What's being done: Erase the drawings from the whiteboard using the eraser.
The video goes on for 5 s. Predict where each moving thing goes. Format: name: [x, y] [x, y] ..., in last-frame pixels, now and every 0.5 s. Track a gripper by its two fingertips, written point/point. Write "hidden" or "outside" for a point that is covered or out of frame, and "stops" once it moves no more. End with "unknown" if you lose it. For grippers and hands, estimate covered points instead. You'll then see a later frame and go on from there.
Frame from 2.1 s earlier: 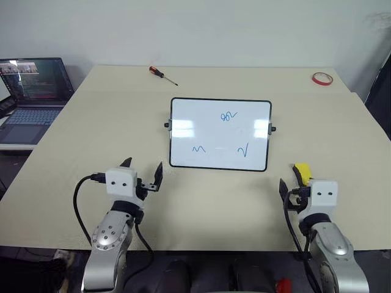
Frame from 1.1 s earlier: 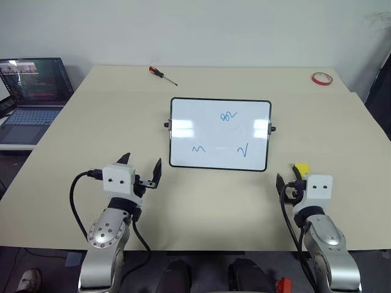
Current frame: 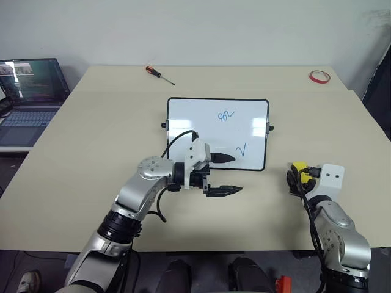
yellow and black eraser: [301, 173] [301, 173] [301, 172] [303, 169] [294, 150] [267, 128] [238, 127] [220, 122] [233, 114] [229, 120] [241, 119]
left gripper: [236, 159]/[243, 189] [238, 162]/[245, 191] [238, 160]/[245, 190] [235, 153]/[243, 182] [217, 138]/[231, 163] [198, 131]/[219, 149] [197, 132]/[217, 150] [196, 133]/[216, 150] [196, 132]/[217, 150] [196, 133]/[217, 150] [199, 131]/[220, 149]
right gripper: [288, 170]/[318, 170] [288, 167]/[315, 167] [292, 166]/[311, 166] [295, 163]/[310, 162] [285, 143]/[301, 144] [257, 123]/[274, 124] [229, 125]/[244, 123] [212, 123]/[227, 118] [226, 115]/[239, 111] [222, 121]/[236, 116] [234, 120]/[248, 115]

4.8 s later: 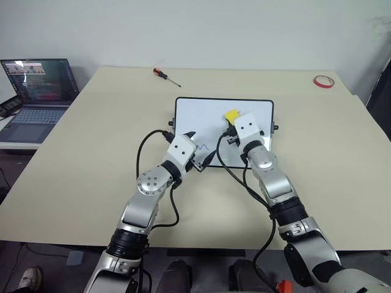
yellow and black eraser: [235, 120] [251, 118] [225, 134] [233, 137] [258, 142] [259, 147] [247, 162] [249, 165] [250, 162] [246, 141] [256, 164]
left gripper: [196, 132]/[217, 150] [204, 129]/[224, 148] [199, 134]/[219, 153] [195, 138]/[215, 156] [200, 153]/[219, 174] [203, 159]/[221, 181] [203, 158]/[222, 180] stops
right gripper: [227, 120]/[241, 116] [244, 118]/[258, 115] [218, 135]/[231, 129] [226, 138]/[239, 132] [250, 143]/[264, 137] [252, 148]/[266, 143] [240, 164]/[253, 157] [241, 167]/[253, 160] [243, 165]/[254, 157] [239, 143]/[251, 136] [249, 166]/[261, 157]

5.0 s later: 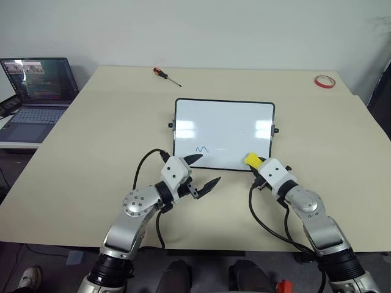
yellow and black eraser: [256, 164] [252, 162] [221, 142] [212, 139] [200, 151] [207, 157] [218, 160] [221, 152] [225, 145] [247, 135] [285, 137]
left gripper: [203, 155]/[221, 177] [189, 159]/[209, 178] [157, 157]/[182, 166] [162, 156]/[187, 165] [163, 154]/[189, 163] [165, 151]/[190, 161] [168, 148]/[192, 159] [170, 145]/[195, 156] [173, 142]/[198, 154] [186, 137]/[209, 151] [224, 148]/[239, 173]
right gripper: [249, 166]/[261, 157] [245, 164]/[257, 156] [214, 143]/[224, 134] [206, 142]/[215, 133] [195, 155]/[204, 145] [202, 161]/[211, 151] [213, 163]/[219, 152] [216, 156]/[220, 144] [218, 149]/[220, 137] [241, 139]/[247, 128] [277, 139]/[291, 132]

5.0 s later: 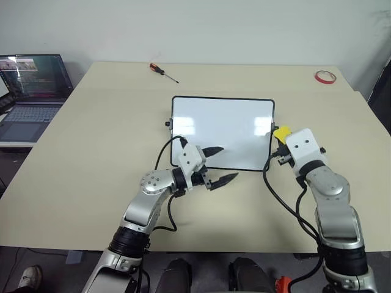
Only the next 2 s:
yellow and black eraser: [285, 137] [308, 162] [305, 166] [302, 171] [302, 171]
left gripper: [224, 148]/[239, 173] [240, 162]/[248, 192] [239, 163]/[247, 192] [239, 164]/[246, 192] [181, 143]/[202, 156]
right gripper: [277, 139]/[291, 132] [298, 158]/[315, 157] [295, 161]/[314, 160] [292, 164]/[313, 162] [288, 150]/[327, 147]

